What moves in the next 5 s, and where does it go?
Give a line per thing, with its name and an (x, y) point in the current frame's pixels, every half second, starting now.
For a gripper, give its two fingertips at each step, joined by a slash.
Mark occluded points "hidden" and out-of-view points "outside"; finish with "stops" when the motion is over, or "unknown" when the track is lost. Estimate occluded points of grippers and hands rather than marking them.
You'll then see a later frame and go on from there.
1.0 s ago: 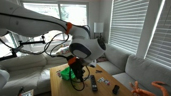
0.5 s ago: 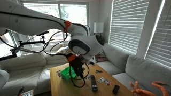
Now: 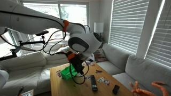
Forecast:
green plastic toolbox: (70, 72) (70, 72) (70, 71) (69, 70) (68, 69) stops
gripper: (75, 72)/(70, 63) (75, 69)/(69, 61) (74, 67)/(68, 60) (73, 65)/(66, 59) (72, 64)/(66, 58) (70, 62)/(64, 57) (68, 61)/(62, 56) (67, 61)/(60, 56) (65, 61)/(59, 56) (64, 62)/(58, 57) (64, 63)/(58, 58)

